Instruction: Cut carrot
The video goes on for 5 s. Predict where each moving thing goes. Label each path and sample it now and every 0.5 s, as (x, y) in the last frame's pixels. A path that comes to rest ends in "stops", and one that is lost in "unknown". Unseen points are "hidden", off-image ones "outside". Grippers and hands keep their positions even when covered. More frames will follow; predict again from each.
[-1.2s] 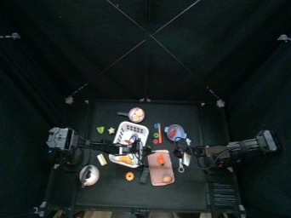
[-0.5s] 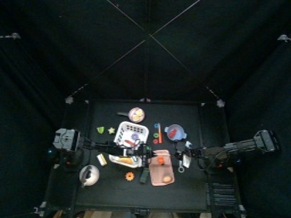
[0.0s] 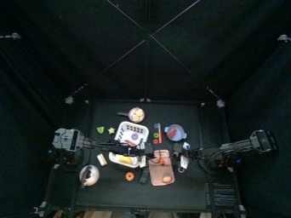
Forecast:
orange toy carrot: (161, 160) (161, 160) (161, 160) (161, 160) (161, 160) (161, 160) (161, 160) (161, 160) (160, 160) (160, 162) (160, 168)

